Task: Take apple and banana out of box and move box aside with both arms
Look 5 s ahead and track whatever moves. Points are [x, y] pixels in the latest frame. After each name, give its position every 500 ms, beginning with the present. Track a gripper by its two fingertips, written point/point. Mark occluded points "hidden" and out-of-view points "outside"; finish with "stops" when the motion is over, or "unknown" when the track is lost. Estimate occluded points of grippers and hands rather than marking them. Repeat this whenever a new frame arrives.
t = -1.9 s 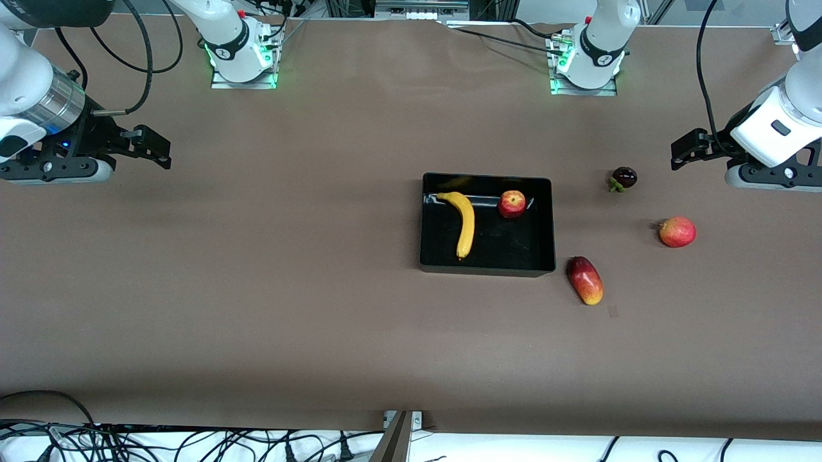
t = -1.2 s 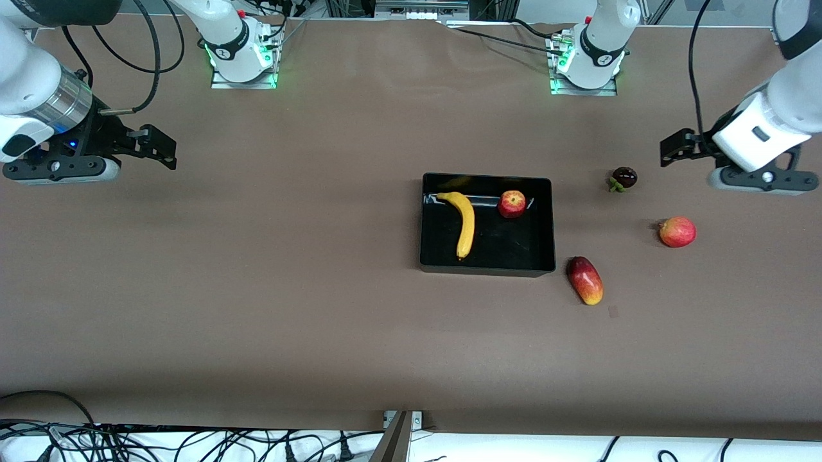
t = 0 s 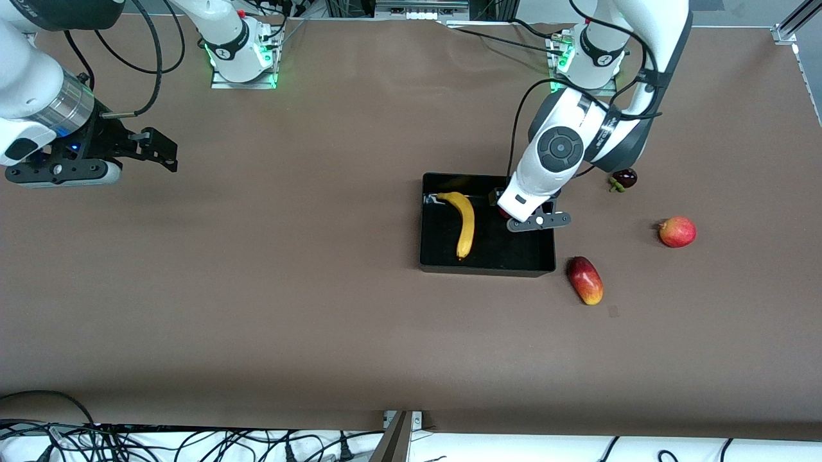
small red apple: hidden [512, 203] hidden hidden [609, 195] [597, 203] [588, 208] stops
robot's left gripper: [500, 204]/[536, 199] [501, 205]/[534, 202] [500, 208]/[530, 207] [508, 206]/[533, 204] [569, 200]/[598, 200] [583, 211]/[608, 212] [573, 209]/[601, 212] [565, 205]/[605, 209] [475, 209]/[512, 210] [455, 224]/[487, 224] [461, 226]/[473, 226]

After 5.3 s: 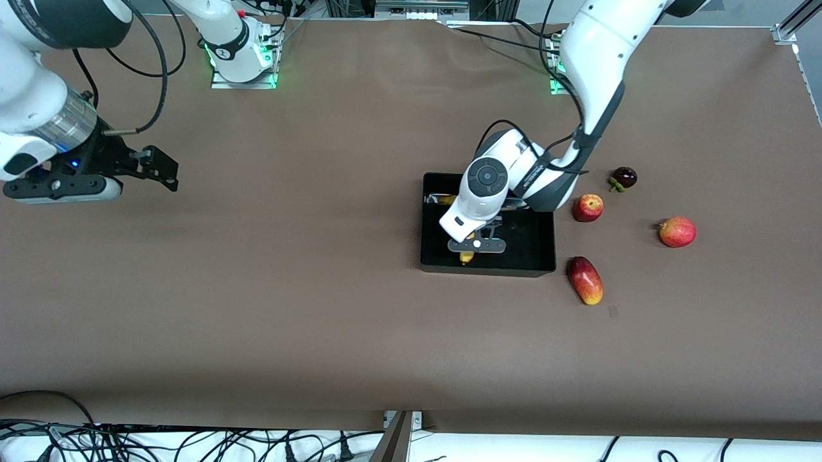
yellow banana: [466, 226] [510, 219] [612, 231] [632, 249] stops
black box: [487, 225] [487, 225] [487, 225] [487, 225] [487, 225] [483, 229] [454, 244] [373, 253] [267, 241] [245, 236] [238, 234]
robot's left gripper: [464, 229]/[476, 229] [508, 219]/[522, 219] [613, 234]/[628, 235] [631, 252]/[644, 254] [629, 252]/[642, 255] [621, 246]/[655, 253] [640, 210]/[686, 219] [657, 182]/[709, 191] [682, 182]/[735, 189] [685, 168]/[738, 175] [684, 169]/[737, 176]
robot's right gripper: [122, 190]/[174, 187] [162, 189]/[212, 183] [277, 200]/[319, 196] [369, 204]/[406, 206] [404, 200]/[438, 203] [415, 207]/[423, 208] [399, 223]/[401, 223] [301, 240]/[303, 240] [190, 235]/[192, 235] [170, 228]/[172, 227] [160, 230]/[176, 228]

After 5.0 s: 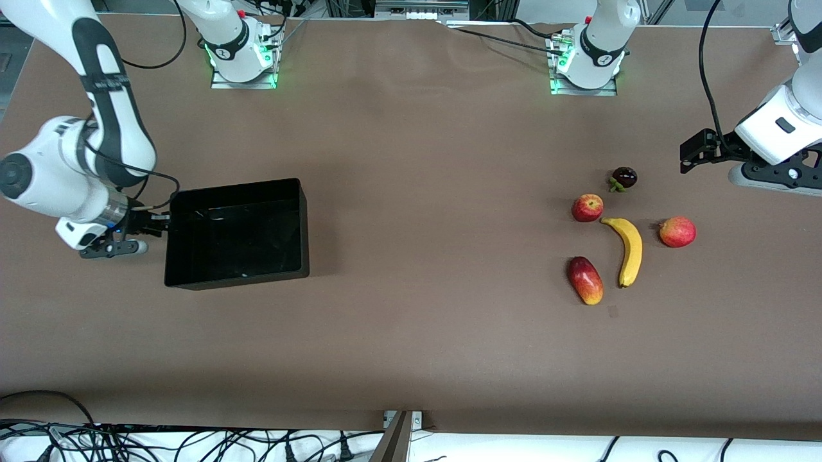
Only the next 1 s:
robot's right gripper: [157, 231]/[176, 229] [126, 209]/[168, 202] [109, 175]/[156, 167]

